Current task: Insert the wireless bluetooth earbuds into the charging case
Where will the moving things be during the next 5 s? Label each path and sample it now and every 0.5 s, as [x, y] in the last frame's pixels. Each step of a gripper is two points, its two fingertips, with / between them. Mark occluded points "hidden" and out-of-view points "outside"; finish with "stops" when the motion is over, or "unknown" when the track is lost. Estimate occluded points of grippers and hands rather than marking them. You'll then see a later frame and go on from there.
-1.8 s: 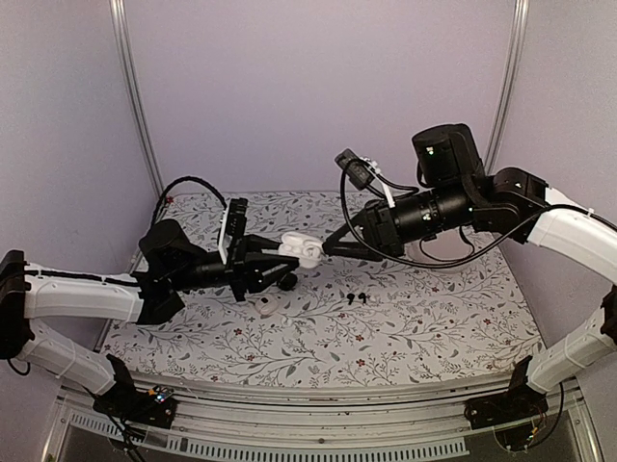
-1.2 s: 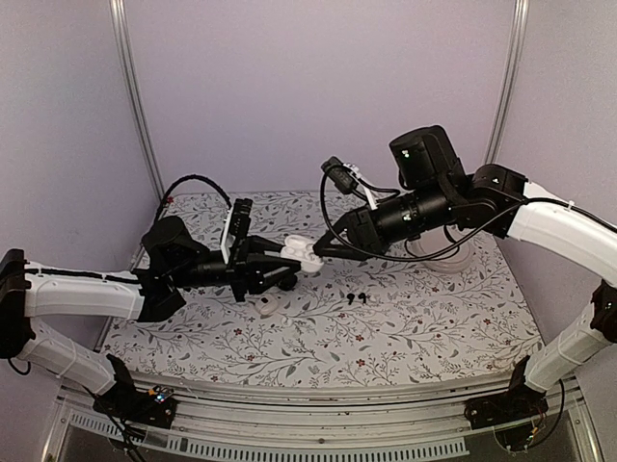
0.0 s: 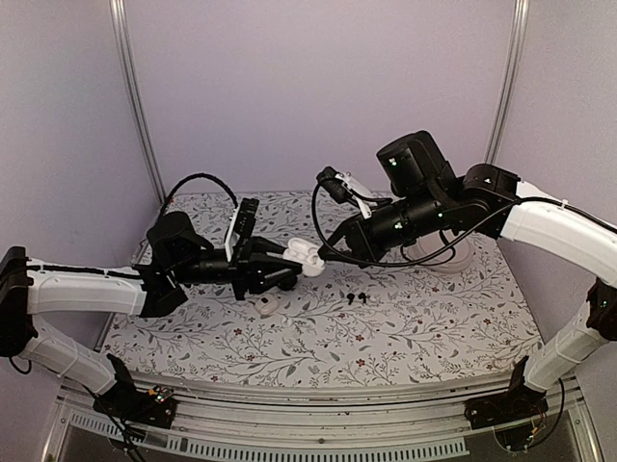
white charging case: [305, 256] [304, 256] [304, 255] [303, 255] [299, 247] [299, 247] [299, 242] [299, 243] [300, 243] [300, 236] [299, 227]
white earbud: [315, 252] [312, 250] [311, 252] [309, 254] [309, 250] [310, 247] [310, 241] [308, 242] [308, 243] [308, 235] [308, 224]
robot's left gripper: [301, 259]/[301, 267] [301, 258]/[300, 266] [301, 258]/[300, 266] [301, 257]/[300, 265] [297, 249]/[297, 258] [297, 249]/[297, 257] [296, 243]/[297, 252] [297, 248]/[297, 257] [299, 247]/[299, 256] [297, 236]/[299, 245] [296, 229]/[298, 237]
robot's right gripper: [320, 256]/[321, 255] [316, 253]/[318, 251] [316, 257]/[321, 254] [312, 259]/[320, 253] [312, 256]/[319, 252] [314, 250]/[317, 248] [315, 244]/[317, 243] [311, 248]/[317, 245] [312, 249]/[317, 247] [313, 236]/[316, 235] [313, 226]/[315, 225]

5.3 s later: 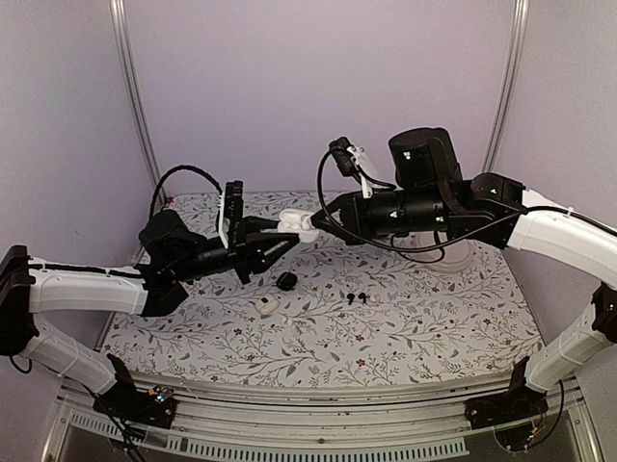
white earbud: [308, 220] [302, 214] [296, 216] [297, 303] [296, 316] stops
robot's right gripper: [313, 221]/[315, 220] [308, 214]/[310, 214] [299, 219]/[300, 218] [299, 221]/[301, 221] [304, 225]/[306, 225] [302, 226]/[308, 224] [298, 226]/[307, 223] [296, 229]/[304, 226] [297, 226]/[305, 224] [296, 218]/[300, 217] [294, 227]/[297, 227]

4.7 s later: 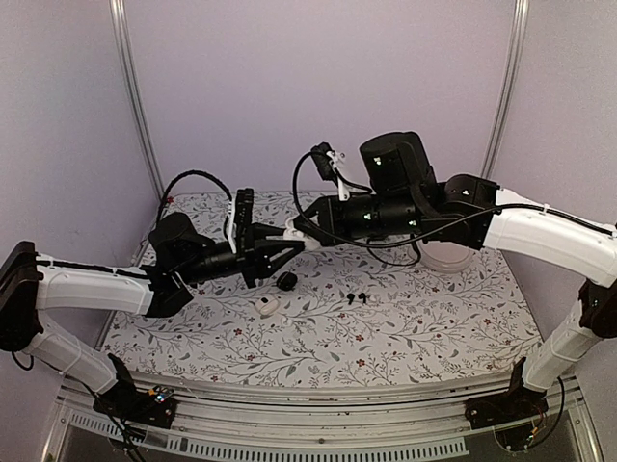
white charging case: [302, 234] [302, 237] [293, 235] [273, 235] [244, 224] [235, 222] [235, 223] [235, 224] [229, 219] [223, 215] [223, 215]
robot's left gripper: [300, 237]/[303, 245] [301, 240]/[303, 248] [293, 242]/[295, 250] [266, 234]/[269, 242] [234, 226]/[238, 232] [231, 226]/[234, 232] [230, 226]/[234, 232] [232, 228]/[235, 234] [233, 229]/[236, 235] [220, 220]/[224, 225] [219, 219]/[223, 224]
robot's right gripper: [294, 225]/[297, 225] [292, 229]/[296, 228] [299, 206]/[307, 205] [357, 214]/[370, 213] [304, 297]/[323, 289] [280, 308]/[295, 302] [287, 315]/[300, 309] [289, 321]/[302, 314] [296, 328]/[310, 322] [280, 312]/[292, 307] [285, 321]/[296, 317]

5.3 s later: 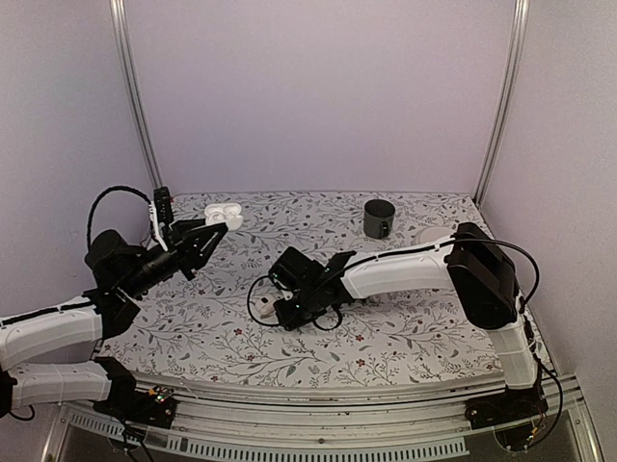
robot's right gripper: [281, 322]/[290, 319] [306, 325]/[308, 324] [333, 326]/[338, 323] [284, 302]/[290, 300] [287, 312]/[296, 309] [292, 312]/[299, 309] [301, 317]/[305, 315] [311, 325]/[317, 323] [283, 298]/[293, 295] [285, 313]/[294, 308] [285, 320]/[295, 315]

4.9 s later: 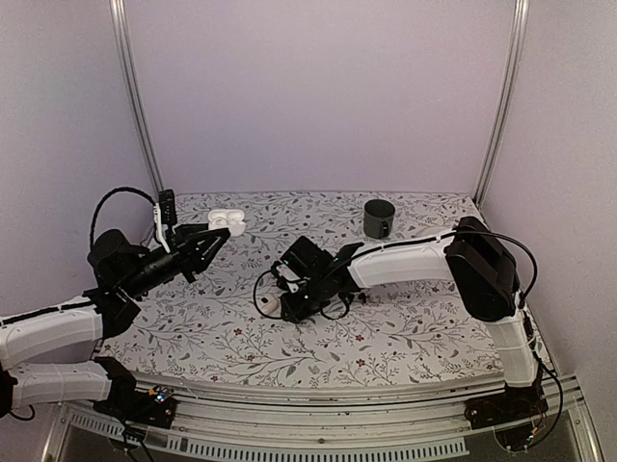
robot's right gripper: [283, 318]/[292, 313] [288, 325]/[298, 320] [289, 327]/[300, 322] [292, 328]/[301, 319] [292, 332]/[298, 323] [295, 335]/[301, 326] [297, 339]/[303, 330] [296, 336]/[302, 328] [297, 327]/[303, 319] stops

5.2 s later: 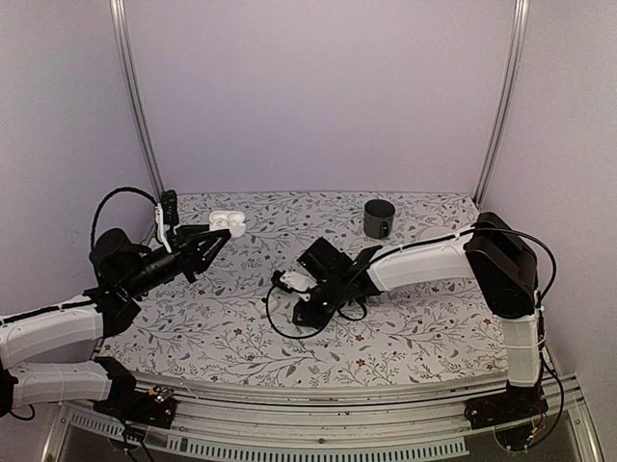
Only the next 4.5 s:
white charging case: [228, 223] [228, 223] [243, 228] [256, 238] [265, 244] [266, 246] [267, 246] [268, 246] [269, 239] [270, 238]
white earbud: hidden hidden [308, 269] [304, 255] [283, 249] [276, 245] [274, 247] [273, 248] [277, 245] [277, 244]
robot's left gripper: [224, 227]/[228, 232] [224, 227]/[228, 232] [238, 231]/[241, 237] [255, 241]/[254, 250] [263, 248]/[261, 257] [265, 248]/[262, 258] [266, 248]/[263, 257] [266, 247]/[264, 256] [266, 241]/[264, 249] [265, 239]/[263, 248]
robot's right gripper: [296, 321]/[300, 315] [295, 318]/[296, 316] [310, 294]/[311, 293] [308, 238]/[309, 237] [283, 249]/[284, 247] [279, 249]/[280, 247] [278, 251]/[279, 249] [277, 252]/[281, 245] [281, 254]/[286, 245] [301, 214]/[315, 203]

